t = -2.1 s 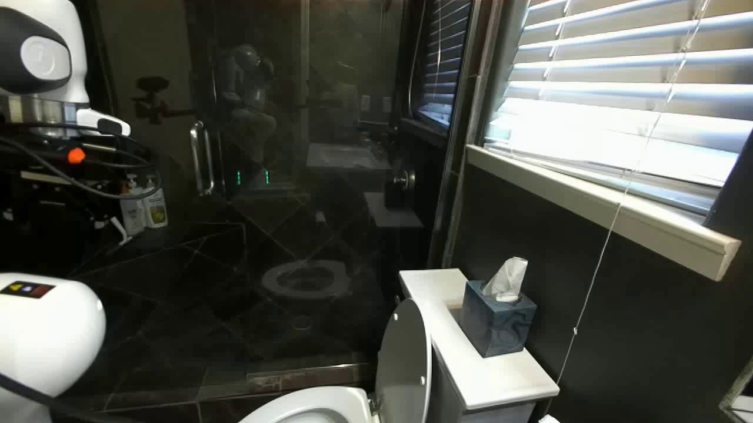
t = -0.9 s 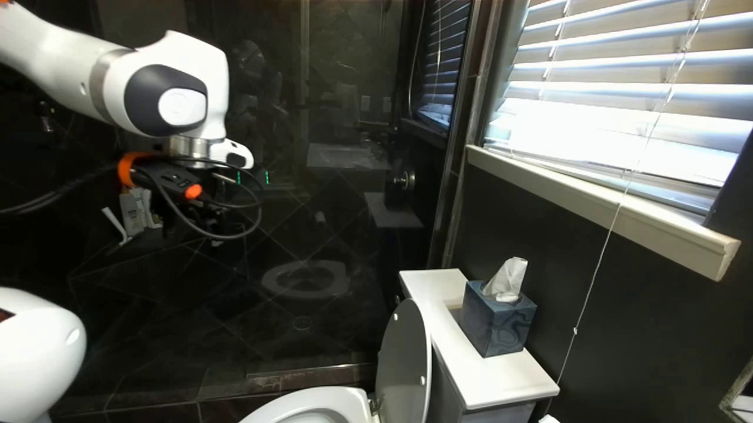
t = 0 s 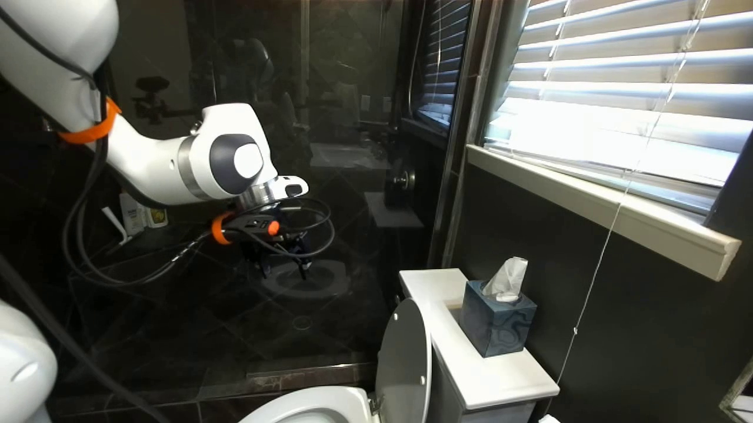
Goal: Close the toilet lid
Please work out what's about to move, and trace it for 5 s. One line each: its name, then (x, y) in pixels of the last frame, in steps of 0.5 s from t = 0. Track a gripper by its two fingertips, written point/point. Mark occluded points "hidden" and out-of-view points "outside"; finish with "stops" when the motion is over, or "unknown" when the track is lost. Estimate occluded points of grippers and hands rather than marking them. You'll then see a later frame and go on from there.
white toilet lid: (404, 370) (404, 370) (404, 370) (404, 370) (404, 370) (404, 370) (404, 370) (402, 370) (397, 370) (389, 371) (379, 372)
gripper: (308, 275)/(274, 274) (328, 279)/(292, 278) (391, 287)/(354, 289) (411, 298)/(377, 302) (413, 297)/(380, 301) (423, 299)/(390, 305) (427, 307)/(395, 314) (423, 310)/(392, 318) (412, 310)/(380, 317) (394, 311)/(362, 316) (379, 306)/(348, 310)

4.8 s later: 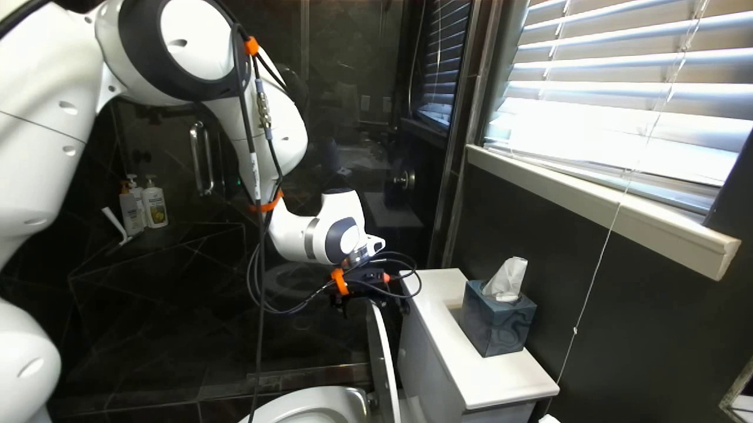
white toilet lid: (384, 371) (373, 374) (366, 375) (359, 377) (346, 380) (333, 386) (321, 392) (313, 398) (306, 405) (305, 415) (306, 416)
gripper: (382, 311)/(351, 315) (380, 303)/(350, 308) (376, 309)/(347, 318) (371, 310)/(342, 320) (348, 317)/(319, 326) (326, 331)/(296, 341) (304, 349)/(274, 356) (291, 360)/(261, 368) (282, 371)/(252, 378) (283, 371)/(254, 377) (300, 364)/(271, 368)

